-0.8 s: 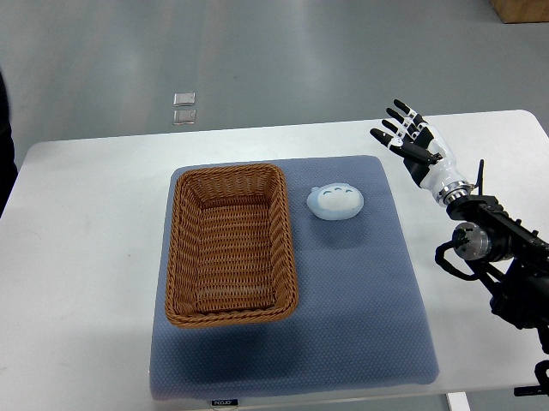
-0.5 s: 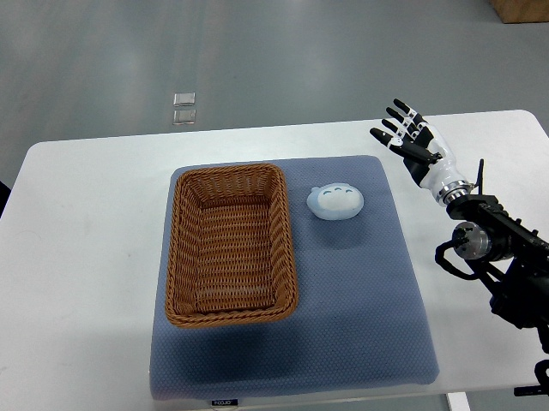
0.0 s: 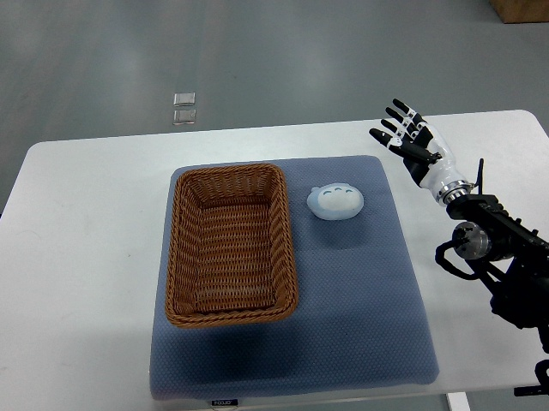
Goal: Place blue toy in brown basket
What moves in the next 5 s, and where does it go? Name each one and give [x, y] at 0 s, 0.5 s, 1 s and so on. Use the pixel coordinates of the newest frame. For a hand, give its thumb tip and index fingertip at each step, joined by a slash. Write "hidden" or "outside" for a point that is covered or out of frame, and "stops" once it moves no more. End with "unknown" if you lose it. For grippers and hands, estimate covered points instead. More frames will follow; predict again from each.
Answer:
light blue plush toy: [335, 202] [335, 202] [335, 202] [335, 202] [335, 202] [335, 202] [337, 205] [328, 175] [253, 170] [210, 199] [215, 217]
robot hand: [371, 132]/[382, 122] [366, 136]/[377, 126] [363, 139]/[374, 128] [359, 141]/[371, 129] [347, 153]/[361, 134] [344, 214]/[316, 161] [343, 218]/[319, 183] [331, 182]/[313, 158] [257, 173]/[236, 153] [217, 207]/[187, 189] [227, 197]/[197, 161]

